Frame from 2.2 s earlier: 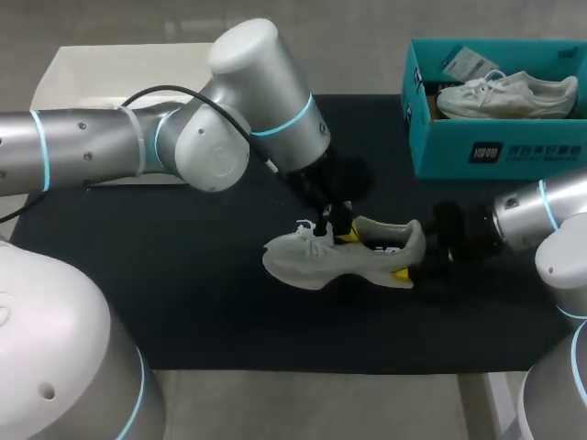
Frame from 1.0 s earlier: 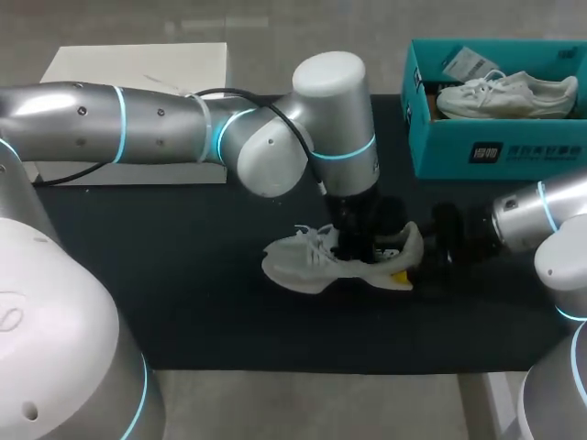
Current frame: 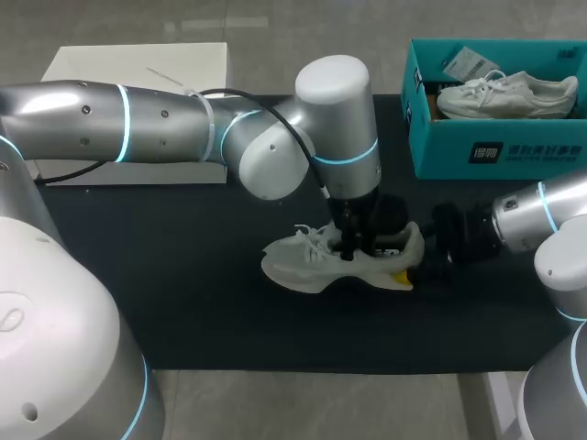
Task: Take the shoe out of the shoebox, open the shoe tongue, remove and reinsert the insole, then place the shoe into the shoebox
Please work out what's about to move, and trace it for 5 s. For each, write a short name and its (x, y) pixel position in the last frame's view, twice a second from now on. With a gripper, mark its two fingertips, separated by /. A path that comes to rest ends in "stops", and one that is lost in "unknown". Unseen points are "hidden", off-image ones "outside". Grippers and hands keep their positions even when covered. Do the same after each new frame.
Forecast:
robot's left gripper: (368, 258)/(364, 269) (366, 261)/(361, 275) (367, 259)/(363, 274) (361, 254)/(359, 271) (361, 255)/(359, 271) (363, 258)/(361, 271) (363, 263)/(363, 263) (363, 263)/(363, 263) (367, 255)/(367, 255) (358, 236)/(358, 236) (355, 239)/(355, 239)

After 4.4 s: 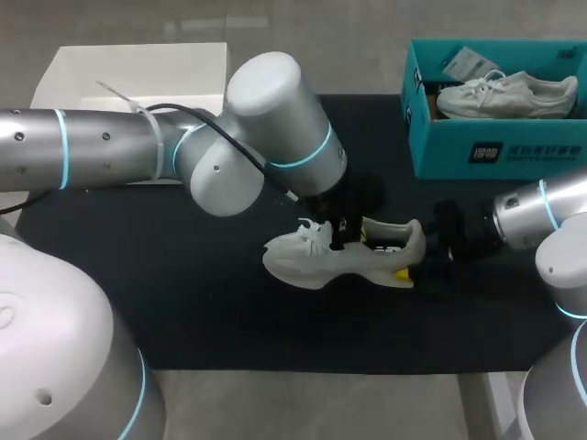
robot's left gripper: (361, 242)/(361, 242) (351, 233)/(351, 233) (371, 256)/(371, 256) (370, 260)/(367, 268) (369, 259)/(363, 274) (368, 255)/(364, 271) (362, 247)/(359, 262) (367, 249)/(364, 265) (370, 250)/(366, 267) (371, 239)/(368, 265) (368, 256)/(368, 260)

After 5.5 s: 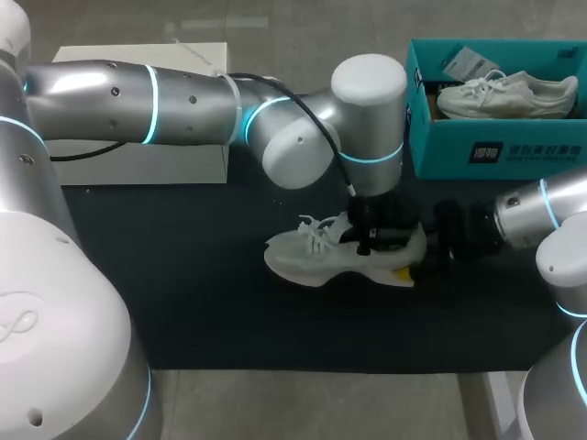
blue insole: (347, 256) (347, 254) (346, 249) (349, 238) (362, 225) (388, 201) (414, 177) (415, 178) (409, 186) (391, 196) (375, 210)
robot's left gripper: (370, 255)/(370, 257) (370, 252)/(370, 253) (366, 235)/(366, 235) (359, 221)/(359, 221) (369, 210)/(369, 210) (407, 181)/(407, 181) (419, 161)/(419, 161) (419, 161)/(419, 161) (413, 172)/(413, 172) (384, 169)/(384, 169) (364, 174)/(364, 174)

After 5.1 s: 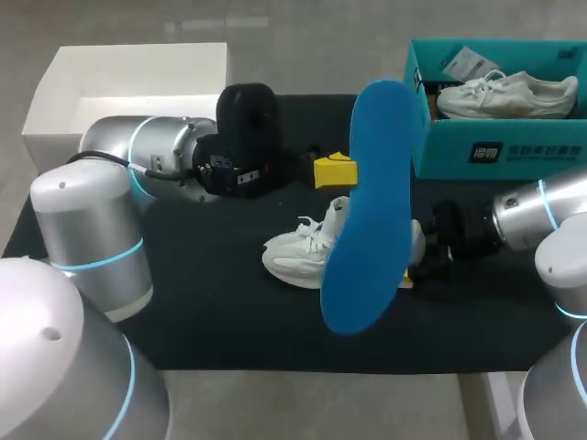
robot's left gripper: (357, 172)/(357, 172) (350, 157)/(350, 157) (341, 170)/(341, 170) (337, 173)/(337, 173) stops
robot's right gripper: (395, 279)/(395, 250) (395, 279)/(395, 250) (395, 280)/(395, 250) (395, 280)/(395, 250) (395, 280)/(395, 250) (395, 280)/(395, 250) (397, 282)/(398, 247) (409, 265)/(410, 230) (415, 241)/(418, 205) (411, 235)/(414, 197) (407, 234)/(411, 195)

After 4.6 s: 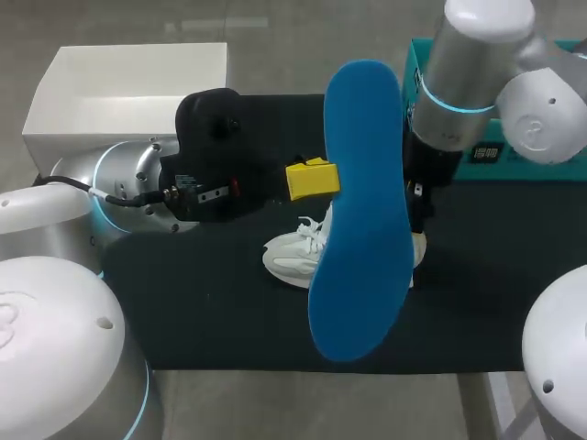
white sneaker: (344, 252) (344, 252) (344, 252) (344, 252) (344, 252) (344, 252) (344, 252) (344, 252) (342, 242) (340, 226) (343, 213)
robot's right gripper: (410, 236)/(414, 197) (407, 235)/(411, 196) (408, 235)/(412, 196) (408, 235)/(412, 196) (402, 230)/(404, 190) (386, 225)/(386, 188) (366, 228)/(365, 193) (360, 239)/(360, 222) (363, 235)/(363, 233) (348, 218)/(349, 217) (349, 217)/(351, 216)

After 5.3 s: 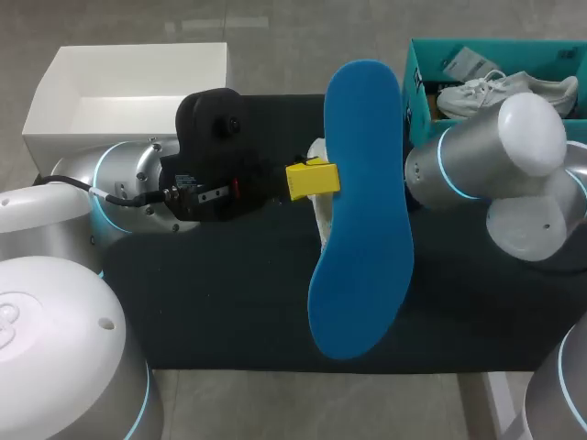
blue insole: (362, 214) (362, 214) (362, 214) (363, 214) (364, 214) (364, 214) (365, 214) (365, 214) (366, 209) (367, 202) (369, 195)
robot's right gripper: (353, 212)/(354, 212) (346, 212)/(348, 212) (348, 210)/(350, 211) (352, 219)/(354, 219) (348, 216)/(358, 218) (338, 199)/(369, 203) (338, 198)/(370, 203) (333, 176)/(362, 187) (367, 136)/(375, 164) (397, 121)/(391, 156) (405, 113)/(403, 152)

